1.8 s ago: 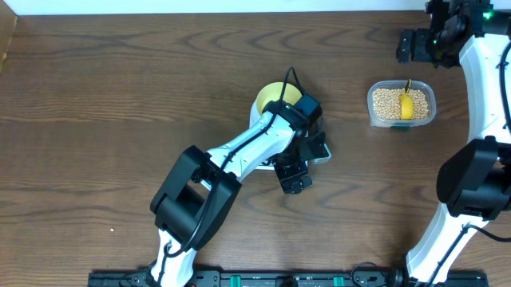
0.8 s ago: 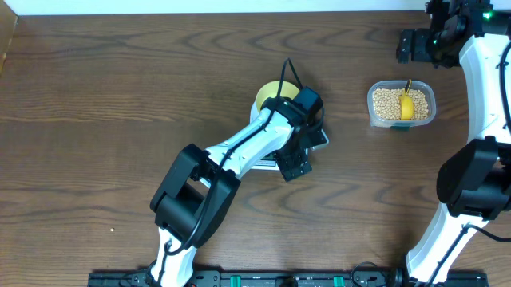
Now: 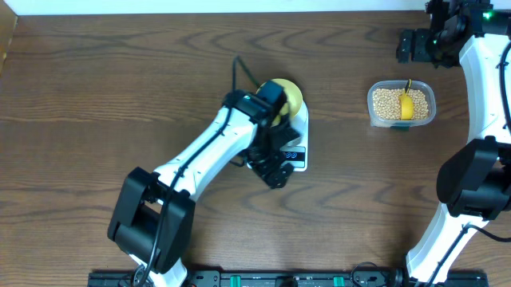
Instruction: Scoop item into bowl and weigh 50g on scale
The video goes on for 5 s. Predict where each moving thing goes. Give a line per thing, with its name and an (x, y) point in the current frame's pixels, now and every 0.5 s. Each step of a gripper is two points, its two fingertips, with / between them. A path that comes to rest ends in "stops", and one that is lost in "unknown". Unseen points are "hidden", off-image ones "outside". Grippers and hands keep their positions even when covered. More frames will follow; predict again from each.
robot's left gripper: (260, 160)/(284, 185) (230, 171)/(256, 190) (227, 166)/(252, 187) (267, 167)/(288, 195) (284, 165)/(301, 191) (287, 164)/(303, 192) (286, 156)/(301, 185) (286, 157)/(301, 186) (285, 156)/(300, 185) (282, 149)/(297, 178) (270, 154)/(292, 182)

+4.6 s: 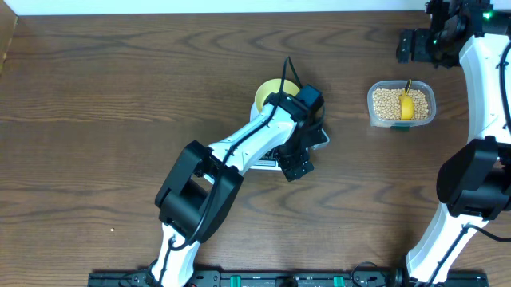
robot's left gripper: (282, 148)/(298, 177) (264, 152)/(288, 180) (218, 162)/(247, 178) (214, 167)/(242, 184) (221, 101)/(251, 112) (247, 77)/(271, 84) (281, 96)/(290, 101) (278, 110)/(283, 113) (284, 118)/(289, 121) (252, 90)/(285, 107) (233, 158)/(260, 182)

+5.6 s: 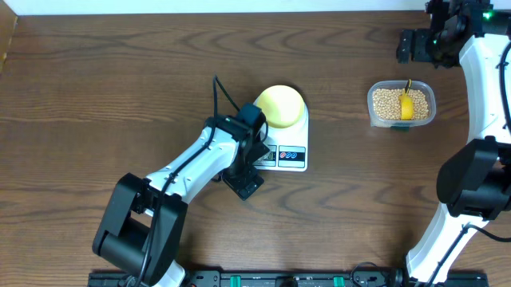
robot's left gripper: (223, 167)/(247, 193) (206, 159)/(231, 182) (215, 148)/(235, 176) (250, 146)/(261, 180) (250, 156)/(260, 188) (245, 149)/(255, 181) stops

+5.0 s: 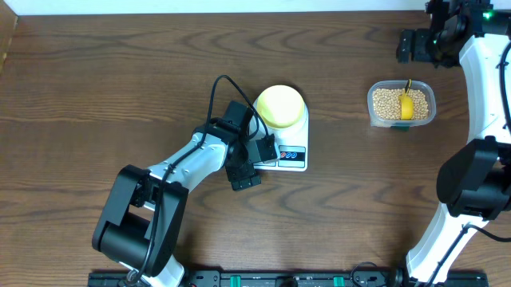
yellow scoop: (406, 103) (406, 103) (406, 103) (406, 103) (407, 103) (408, 104) (409, 104) (411, 103) (414, 100) (418, 99) (422, 98)
robot's right gripper: (398, 53)/(439, 55) (398, 58)/(438, 60) (400, 75)/(425, 76) (393, 94)/(407, 94) (393, 94)/(409, 94) (405, 96)/(405, 96) (412, 99)/(416, 100) (411, 99)/(411, 99) (409, 92)/(409, 92) (411, 86)/(411, 86) (418, 89)/(418, 89)

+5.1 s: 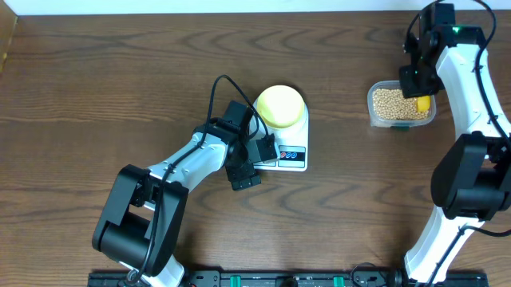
yellow scoop: (423, 98) (410, 99) (410, 99) (415, 98) (422, 94) (422, 87) (404, 81) (386, 75) (345, 75) (304, 80) (289, 85)
robot's right gripper: (416, 92)/(416, 92) (402, 94)/(402, 94) (413, 96)/(413, 96) (428, 95)/(428, 95) (438, 92)/(438, 92) (439, 86)/(439, 86) (438, 77)/(438, 77) (418, 72)/(418, 72) (360, 73)/(360, 73) (319, 73)/(319, 73) (304, 80)/(304, 80)

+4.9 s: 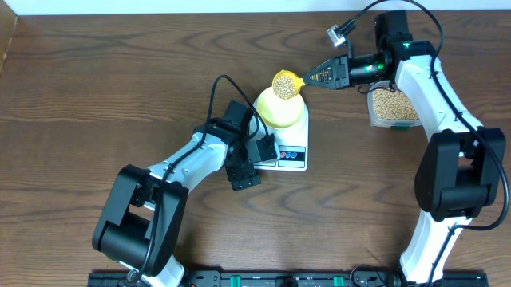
yellow scoop: (289, 84) (288, 88) (287, 87) (287, 86) (287, 84) (279, 82) (291, 67) (315, 52) (358, 30) (388, 43) (423, 81)
robot's right gripper: (305, 79)/(305, 79) (301, 83)/(301, 83) (303, 79)/(303, 79) (298, 82)/(298, 82) (297, 85)/(297, 85) (283, 87)/(283, 87) (282, 85)/(282, 85) (328, 53)/(328, 53) (370, 26)/(370, 26) (392, 46)/(392, 46) (421, 73)/(421, 73)

